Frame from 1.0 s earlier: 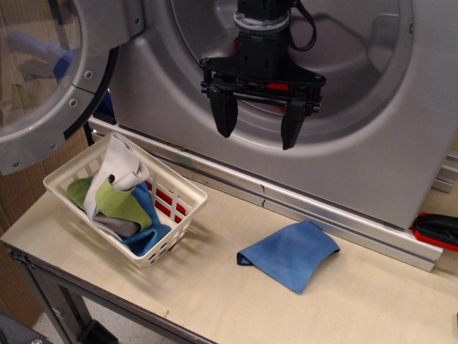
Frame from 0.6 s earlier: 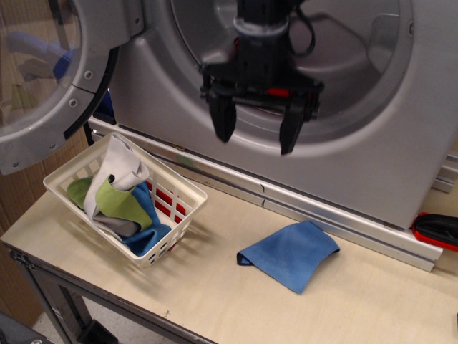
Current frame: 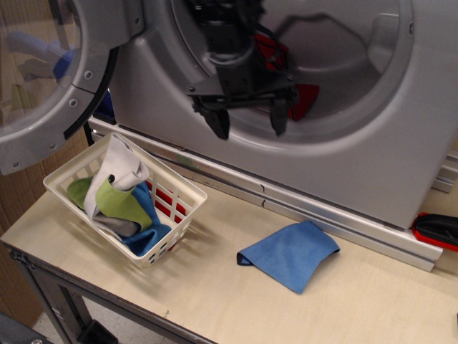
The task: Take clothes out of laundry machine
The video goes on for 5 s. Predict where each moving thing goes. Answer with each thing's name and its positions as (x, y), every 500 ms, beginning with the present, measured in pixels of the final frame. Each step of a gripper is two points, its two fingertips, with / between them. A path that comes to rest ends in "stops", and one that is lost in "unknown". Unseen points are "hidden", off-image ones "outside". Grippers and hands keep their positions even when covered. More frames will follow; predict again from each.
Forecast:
red cloth: (278, 77) (278, 77) (278, 77) (280, 80) (288, 86) (253, 111) (219, 136) (169, 166) (132, 199) (144, 206) (145, 200)
white plastic basket: (126, 199) (126, 199) (126, 199) (126, 199) (126, 199) (126, 199) (126, 199) (124, 201) (113, 209) (123, 202) (122, 201)
light gray cloth: (114, 179) (114, 179) (114, 179) (114, 179) (114, 179) (114, 179) (114, 179) (110, 183) (90, 204) (100, 207) (96, 203)
green cloth: (113, 202) (113, 202) (113, 202) (113, 202) (113, 202) (113, 202) (113, 202) (110, 204) (96, 214) (98, 205) (100, 206)
dark blue cloth: (144, 224) (144, 224) (144, 224) (144, 224) (144, 224) (144, 224) (144, 224) (142, 225) (133, 228) (135, 231) (134, 232)
black robot gripper: (224, 139)/(279, 135) (229, 114)/(280, 105) (238, 84)/(290, 71) (251, 95)/(300, 83) (266, 100)/(290, 95) (233, 121)/(252, 117) (199, 142)/(215, 138) (149, 169)/(163, 165) (106, 198)/(120, 194) (121, 207)/(135, 204) (116, 203)/(146, 196)

